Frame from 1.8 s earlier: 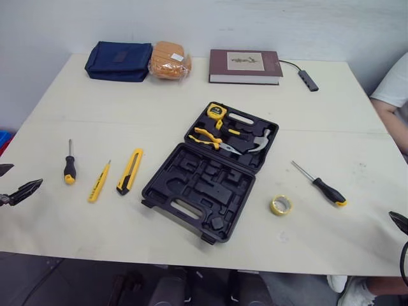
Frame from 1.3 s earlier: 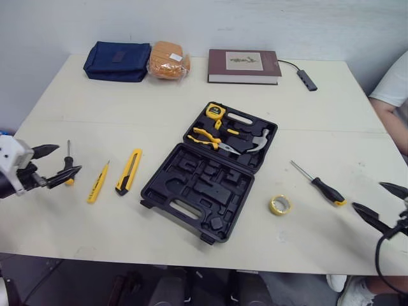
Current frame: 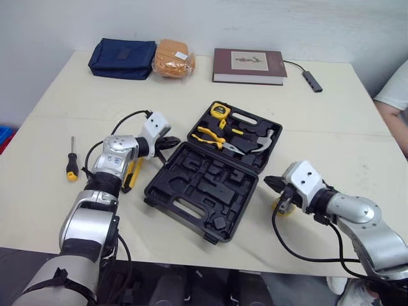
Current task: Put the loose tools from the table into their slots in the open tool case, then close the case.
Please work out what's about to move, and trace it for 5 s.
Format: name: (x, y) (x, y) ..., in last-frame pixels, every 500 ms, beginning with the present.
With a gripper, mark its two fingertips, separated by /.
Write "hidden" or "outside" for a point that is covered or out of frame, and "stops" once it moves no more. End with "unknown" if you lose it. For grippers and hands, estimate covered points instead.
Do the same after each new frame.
black tool case: (214, 171) (217, 171) (219, 175) (218, 178) (213, 183) (209, 187) (204, 192) (203, 192) (203, 191) stops
black and yellow flathead screwdriver: (72, 161) (75, 159) (75, 159) (75, 159) (72, 161) (68, 163) (65, 164) (64, 166) (62, 168) stops
black and yellow Phillips screwdriver: (325, 187) (328, 187) (328, 187) (328, 187) (324, 186) (321, 184) (317, 183) (317, 183) (316, 182) stops
left gripper: (180, 140)/(179, 143) (188, 138)/(187, 141) (190, 143)/(189, 146) (189, 148)/(187, 151) (180, 157)/(179, 161) (172, 166)/(170, 171) (164, 175)/(162, 180) (120, 172)/(124, 178) (76, 169)/(86, 176) outside outside
right gripper: (264, 180)/(265, 177) (261, 184)/(262, 180) (264, 183)/(265, 179) (265, 182)/(266, 178) (259, 183)/(260, 179) (254, 184)/(255, 180) (249, 185)/(249, 181) (286, 186)/(290, 178) (324, 186)/(331, 174) (389, 206)/(393, 187) outside

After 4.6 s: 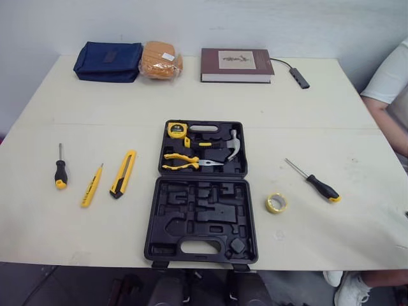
black and yellow flathead screwdriver: (62, 168) (59, 170) (57, 171) (65, 165) (81, 158) (114, 142) (148, 127) (174, 142) (194, 176) (197, 182) (195, 183)
black and yellow Phillips screwdriver: (316, 182) (313, 182) (313, 182) (319, 184) (321, 186) (321, 186) stops
left gripper: outside outside (0, 185)/(14, 189) (33, 168)/(63, 167) (69, 157)/(94, 158) (103, 144)/(120, 150) (138, 132)/(145, 142) (166, 145)/(167, 155) (189, 175)/(186, 183) (193, 181)/(190, 188) (190, 180)/(186, 188)
right gripper: (405, 213)/(407, 191) outside (339, 177)/(365, 151) (277, 174)/(291, 136) (260, 184)/(267, 141) (263, 188)/(270, 146) (267, 192)/(274, 150) (268, 200)/(275, 159) (267, 210)/(275, 171) (268, 213)/(276, 173) (269, 215)/(277, 175)

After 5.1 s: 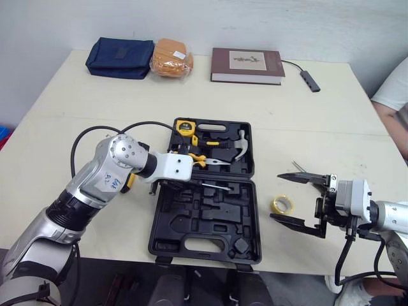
black and yellow flathead screwdriver: (194, 184) (195, 184) (196, 185) (196, 185) (195, 187) (194, 188) (193, 189) (193, 190) (192, 190) (189, 191) (189, 191)
yellow voltage tester pen: hidden hidden hidden hidden hidden (103, 182) (102, 183) (98, 185) (97, 186) (92, 190) (92, 190)
left gripper: (189, 180)/(185, 187) (192, 173)/(188, 184) (195, 166)/(192, 180) (198, 165)/(195, 179) (199, 174)/(197, 183) (200, 182)/(199, 187) (189, 181)/(189, 186) (116, 165)/(124, 180) (1, 193)/(22, 206) (24, 180)/(54, 193) (113, 155)/(129, 184)
right gripper: (270, 215)/(277, 176) (270, 216)/(277, 177) (270, 216)/(277, 177) (269, 217)/(277, 178) (269, 216)/(277, 179) (269, 216)/(277, 179) (281, 216)/(291, 180) (330, 215)/(346, 182) outside outside (348, 205)/(374, 187)

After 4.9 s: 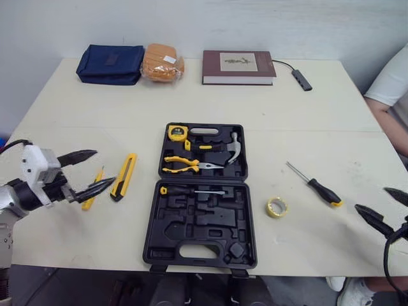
black and yellow Phillips screwdriver: (316, 186) (316, 186) (317, 187) (300, 179) (257, 166) (222, 190) (211, 200) (212, 199) (210, 199) stops
yellow voltage tester pen: (92, 190) hidden hidden (94, 188) (91, 187) (89, 188) (86, 189) (84, 189) stops
left gripper: (97, 152)/(116, 178) (176, 170)/(179, 207) (180, 175)/(183, 214) (183, 179)/(184, 220) (179, 184)/(179, 226) (158, 191)/(160, 229) (149, 193)/(153, 229) (150, 193)/(154, 229) (152, 193)/(156, 229) (154, 193)/(158, 228) (155, 192)/(159, 227)
right gripper: (355, 205)/(384, 188) (318, 204)/(334, 184) (321, 202)/(330, 189) (306, 194)/(311, 183) (267, 179)/(269, 166) (227, 197)/(228, 188) (212, 204)/(213, 196) (216, 206)/(216, 194) (223, 212)/(221, 191) (229, 217)/(225, 187) (222, 211)/(218, 187)

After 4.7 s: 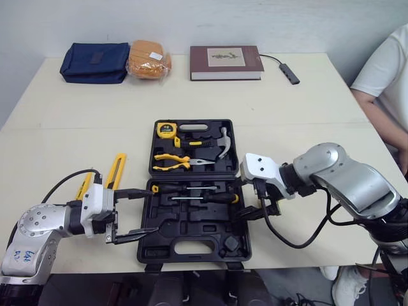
left gripper: (155, 193)/(159, 228) (156, 192)/(160, 227) (156, 191)/(161, 225) (156, 190)/(161, 224) (156, 189)/(161, 222) (157, 187)/(161, 221) (157, 187)/(162, 221) (157, 187)/(162, 221) (157, 188)/(162, 221) (156, 189)/(161, 222) (111, 183)/(125, 210)
right gripper: (232, 219)/(227, 185) (215, 207)/(213, 188) (199, 194)/(198, 191) (199, 195)/(199, 192) (200, 194)/(199, 190) (200, 190)/(200, 186) (199, 195)/(199, 191) (197, 201)/(197, 196) (197, 202)/(197, 197) (196, 202)/(197, 198) (241, 201)/(241, 179)

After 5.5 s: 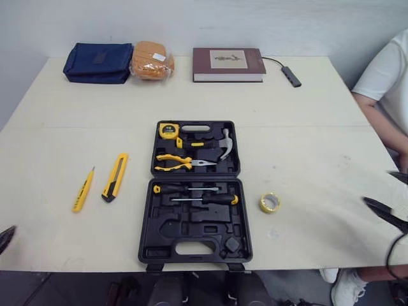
yellow voltage tester pen: (84, 191) (75, 196) (83, 192) (85, 190) (85, 190) (85, 190) (82, 171) (112, 170) (165, 194) (176, 207) (178, 206)
left gripper: (0, 220)/(15, 226) (0, 220)/(4, 224) (24, 192)/(56, 194) (67, 193)/(96, 193) (75, 189)/(101, 189) (76, 189)/(100, 193) (76, 173)/(92, 175) (105, 170)/(111, 177) (157, 192)/(155, 202) (173, 206)/(170, 213) (178, 205)/(177, 212)
right gripper: (363, 198)/(388, 172) (384, 207)/(407, 182) (298, 186)/(319, 157) (263, 180)/(277, 140) (258, 184)/(270, 142) (258, 182)/(270, 141) (260, 189)/(271, 148) (264, 197)/(273, 157) (268, 211)/(274, 171) (267, 223)/(270, 183) (266, 223)/(270, 183)

